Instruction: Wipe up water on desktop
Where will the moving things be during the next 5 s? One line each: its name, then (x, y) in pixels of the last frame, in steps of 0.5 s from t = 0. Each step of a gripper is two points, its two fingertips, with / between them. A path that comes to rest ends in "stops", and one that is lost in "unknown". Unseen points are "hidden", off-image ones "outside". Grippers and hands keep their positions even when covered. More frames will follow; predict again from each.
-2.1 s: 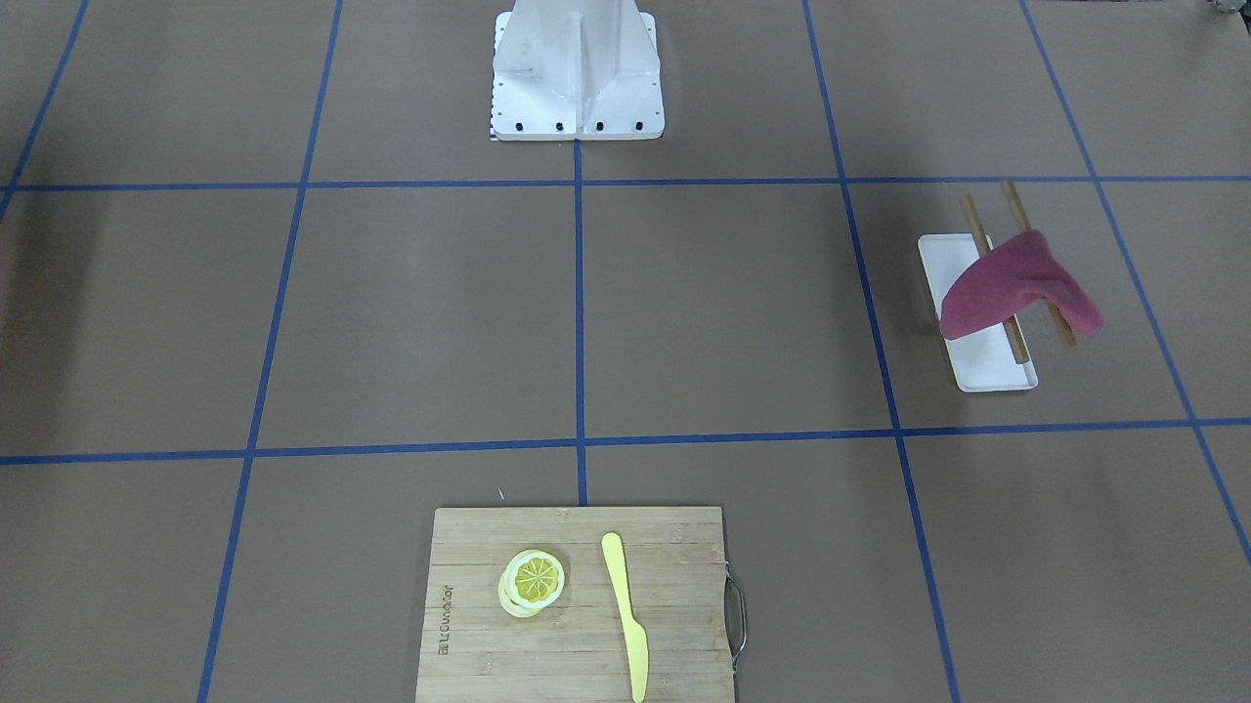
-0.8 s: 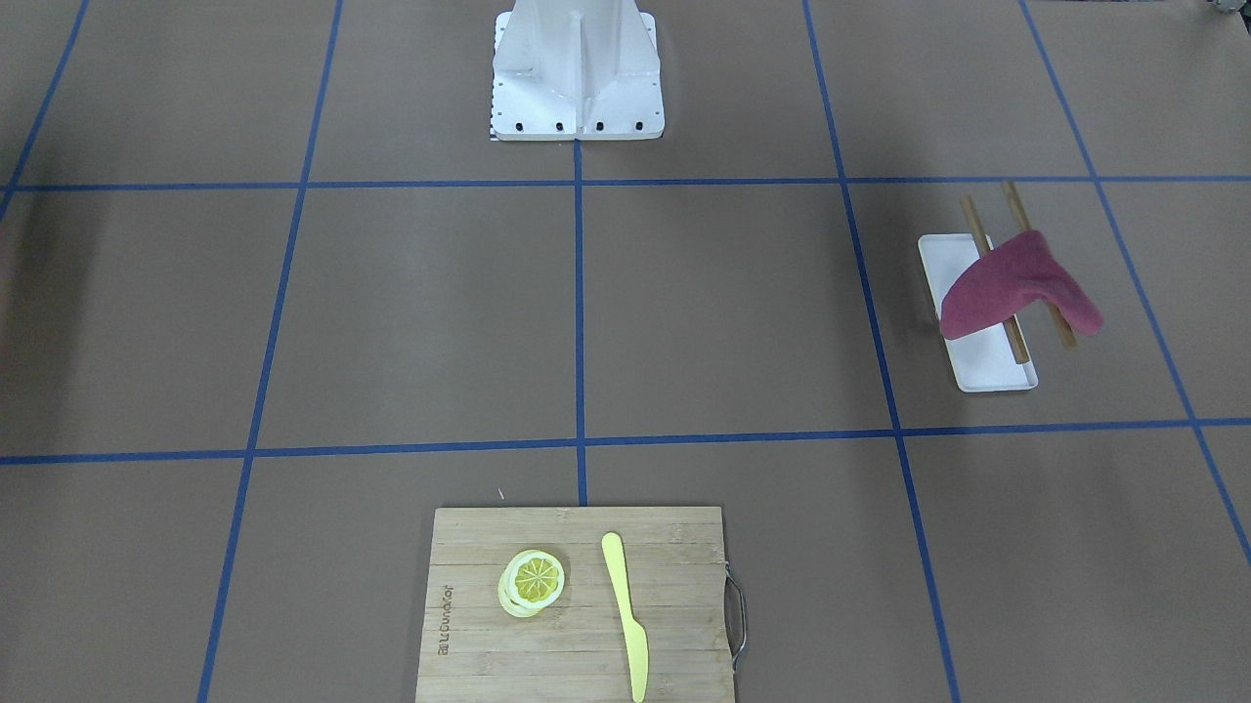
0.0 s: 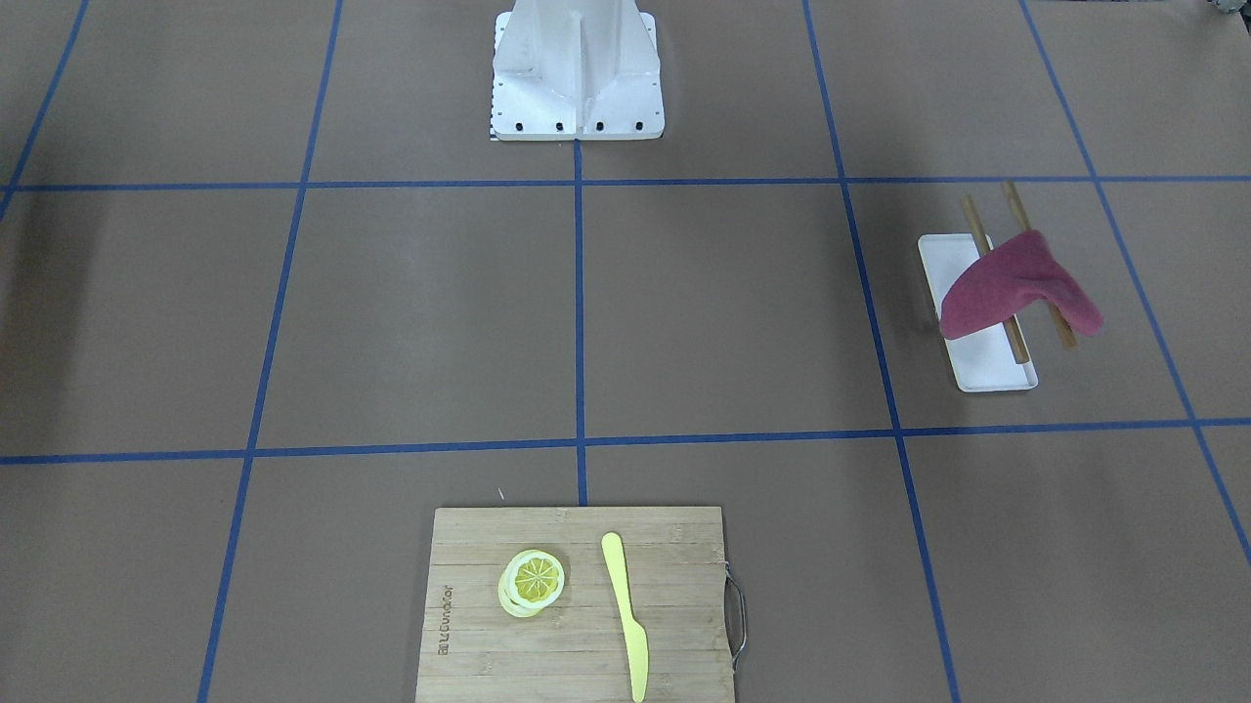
pink cloth: (1016, 285) (1016, 285) (1016, 285) (1016, 285) (1016, 285) (1016, 285) (1016, 285) (1015, 285) (1015, 285) (1012, 287) (943, 288)
robot's left gripper: outside outside outside outside/(1193, 260) (1165, 280)/(1096, 283) (1119, 285)/(1050, 292) (1100, 291)/(1034, 297) (1094, 294)/(1031, 300) (1089, 296)/(1032, 301) (1060, 302)/(1052, 302) (1023, 300)/(1020, 300)

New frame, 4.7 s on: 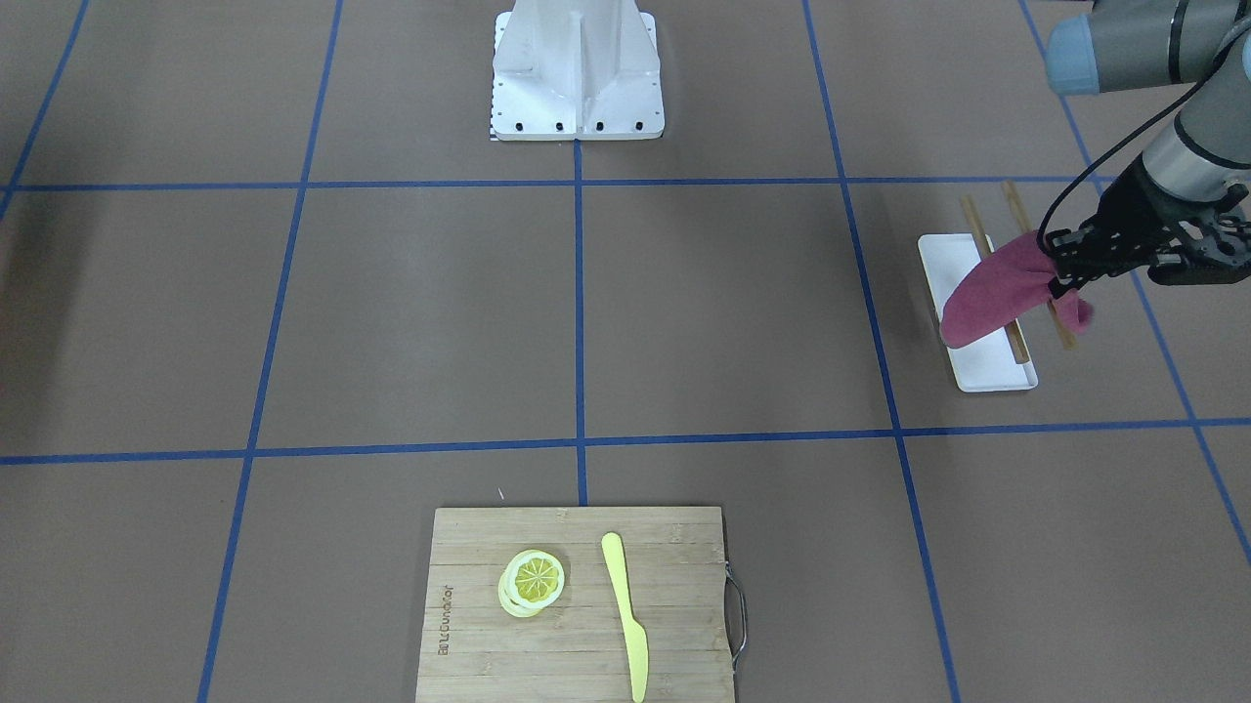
pink cloth: (1011, 289) (889, 288) (767, 286) (660, 283) (602, 275) (545, 268) (539, 240) (533, 213) (528, 191) (526, 193) (506, 221)
robot's left gripper: (1054, 298)/(1051, 298) (969, 306)/(965, 306) (806, 292)/(802, 292) (680, 282)/(676, 281) (582, 271)/(577, 271) (558, 261)/(553, 261) (540, 237)/(535, 237) (520, 187)/(516, 186) (516, 172)/(512, 171) stops
robot's right gripper: outside outside outside (0, 258)/outside (233, 229)/(152, 263) (432, 182)/(351, 229) (502, 158)/(428, 209) (523, 157)/(452, 206) (540, 147)/(473, 196) (537, 160)/(498, 189) (522, 172)/(515, 177)

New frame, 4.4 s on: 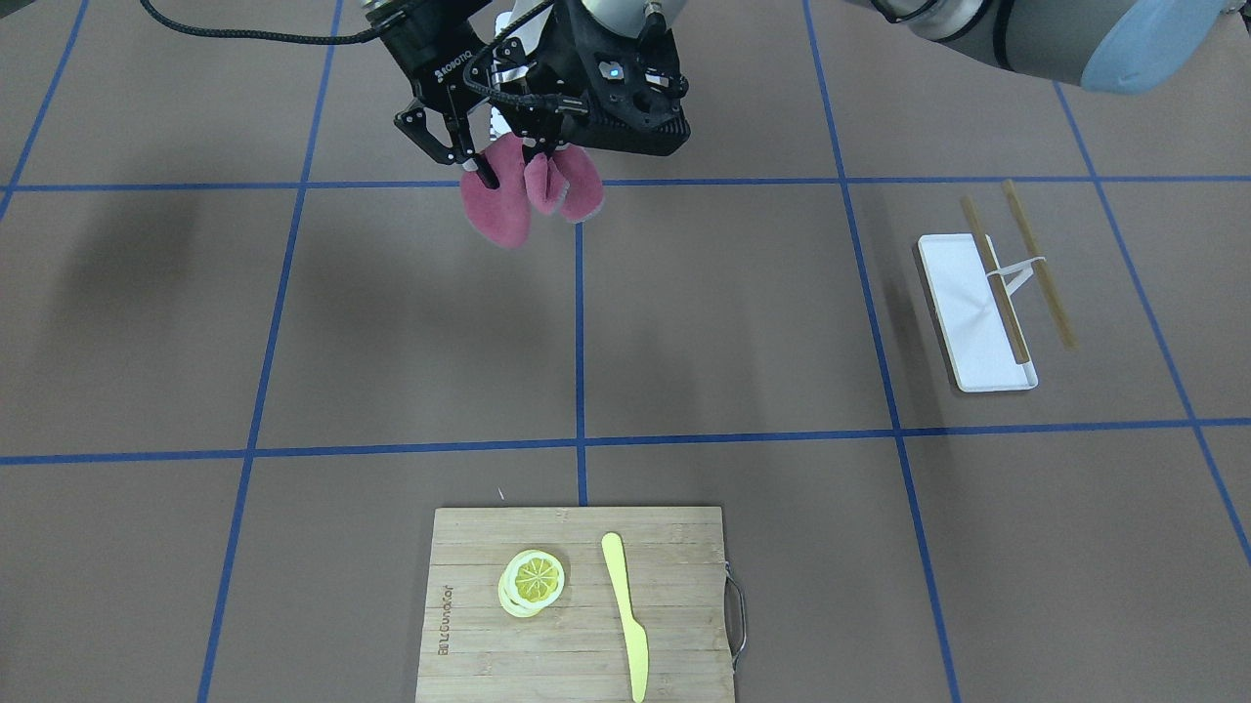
pink cloth: (528, 189) (508, 218) (488, 247) (468, 276) (434, 315) (379, 348) (271, 362) (316, 343) (459, 303) (418, 300) (367, 299)
robot's left gripper: (516, 170)/(511, 170) (524, 172)/(507, 171) (600, 191)/(526, 184) (707, 187)/(615, 179) (735, 186)/(651, 184) (745, 190)/(662, 191) stops
robot's right gripper: (539, 157)/(494, 190) (523, 172)/(516, 177) (491, 188)/(485, 193) (461, 249)/(454, 252) (469, 298)/(463, 300) (372, 322)/(365, 323) (224, 333)/(216, 334) (264, 315)/(257, 317) (447, 267)/(441, 268) (503, 233)/(497, 234) (361, 256)/(354, 257)

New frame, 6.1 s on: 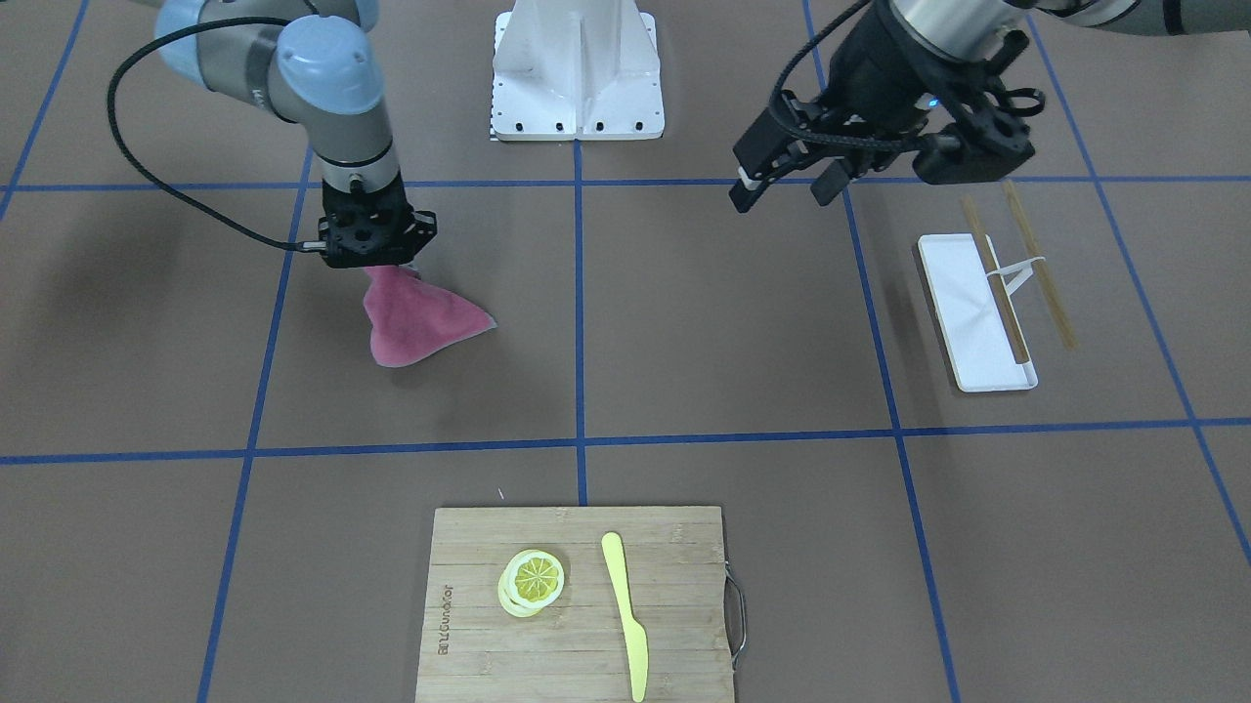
pink cloth: (420, 316) (467, 310) (449, 307) (300, 310) (152, 312) hidden hidden hidden hidden hidden hidden
robot's left gripper: (816, 206)/(740, 211) (1049, 266)/(972, 265) outside/(1172, 263) outside/(1249, 261) outside outside outside outside outside outside outside
robot's right gripper: (394, 274)/(388, 275) (493, 262)/(486, 262) (408, 274)/(401, 274) (253, 276)/(246, 277) (64, 254)/(56, 255) outside outside outside outside outside outside

